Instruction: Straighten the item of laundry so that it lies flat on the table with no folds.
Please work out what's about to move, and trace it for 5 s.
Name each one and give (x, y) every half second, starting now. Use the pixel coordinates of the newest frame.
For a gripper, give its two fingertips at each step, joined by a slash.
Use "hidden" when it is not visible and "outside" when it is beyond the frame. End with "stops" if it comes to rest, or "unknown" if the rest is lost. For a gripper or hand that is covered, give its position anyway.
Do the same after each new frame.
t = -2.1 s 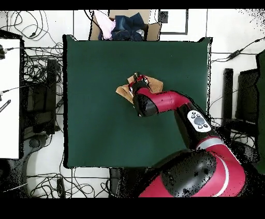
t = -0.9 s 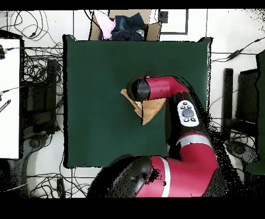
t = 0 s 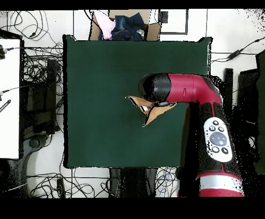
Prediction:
tan towel: (150, 103) (154, 105) (155, 107) (159, 108) (162, 109) (170, 113) (182, 116) (190, 117) (201, 116) (216, 114) (232, 106)
gripper: (161, 92)/(161, 92) (169, 96)/(169, 96) (170, 100)/(170, 100) (171, 106)/(171, 106) (174, 111)/(174, 111) (188, 114)/(188, 114) (203, 119)/(203, 119) (219, 119)/(219, 119) (230, 115)/(230, 115) (243, 115)/(243, 115) outside

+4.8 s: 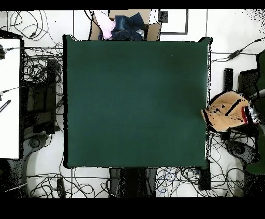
tan towel: (227, 112) (230, 94) (207, 75) (194, 71) (204, 79) (205, 85) (191, 88) (181, 95) (177, 99) (174, 100) (170, 101)
gripper: (253, 112)/(253, 112) outside (243, 65)/(243, 65) (215, 66)/(215, 66) (229, 76)/(229, 76) (228, 85)/(228, 85) (209, 87)/(209, 87) (190, 94)/(190, 94) (181, 101)/(181, 101) (172, 106)/(172, 106) (160, 109)/(160, 109)

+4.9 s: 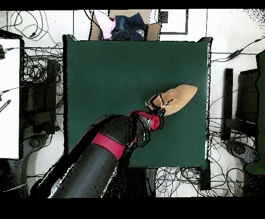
tan towel: (171, 100) (167, 102) (163, 104) (160, 107) (155, 108) (154, 110) stops
gripper: (163, 108)/(163, 108) (151, 112)/(151, 112) (142, 115)/(142, 115) (135, 117)/(135, 117) (127, 117)/(127, 117) (114, 118)/(114, 118) (101, 118)/(101, 118) (108, 113)/(108, 113) (127, 106)/(127, 106) (137, 107)/(137, 107) (141, 109)/(141, 109)

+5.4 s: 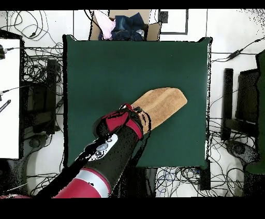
gripper: (141, 108)/(141, 108) (138, 108)/(138, 108) (132, 106)/(138, 110) (129, 104)/(136, 109) (126, 102)/(132, 107) (125, 102)/(131, 106) (123, 101)/(130, 105) (122, 103)/(128, 107) (120, 108)/(127, 112) (120, 111)/(126, 115) (120, 111)/(127, 114)

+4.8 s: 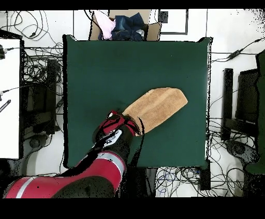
tan towel: (154, 110) (154, 109) (154, 109) (154, 109) (154, 109) (153, 109) (153, 109) (146, 108) (133, 106) (123, 104) (117, 102)
gripper: (120, 111)/(127, 114) (121, 110)/(127, 113) (124, 111)/(124, 111) (124, 111)/(124, 111) (123, 111)/(123, 111) (122, 111)/(122, 111) (122, 112)/(122, 112) (112, 112)/(112, 112) (95, 107)/(95, 107) (83, 103)/(83, 103) (77, 99)/(77, 99)

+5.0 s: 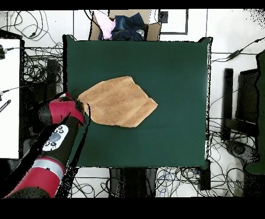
tan towel: (117, 102) (112, 101) (109, 100) stops
gripper: (78, 99)/(78, 99) (72, 97)/(72, 97) (69, 93)/(70, 95) (68, 87)/(73, 93) (84, 87)/(88, 94) (103, 97)/(107, 104) (124, 108)/(128, 114) (142, 114)/(147, 120) (146, 118)/(151, 123) (143, 115)/(148, 121) (138, 108)/(143, 114)

